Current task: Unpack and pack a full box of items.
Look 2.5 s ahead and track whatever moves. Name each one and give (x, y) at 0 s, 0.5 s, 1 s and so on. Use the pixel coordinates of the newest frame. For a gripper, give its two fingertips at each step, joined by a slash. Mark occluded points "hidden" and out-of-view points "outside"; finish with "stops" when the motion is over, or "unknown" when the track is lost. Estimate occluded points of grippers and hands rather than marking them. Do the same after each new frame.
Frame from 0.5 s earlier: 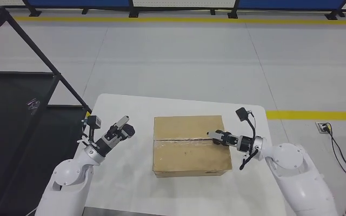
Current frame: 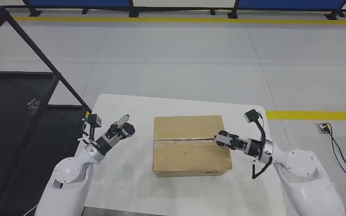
robot's right gripper: (216, 137)/(218, 136) (200, 134)/(209, 134) (208, 136)/(217, 139) (223, 127)/(230, 135) (228, 133)/(231, 141) (220, 138)/(225, 147)

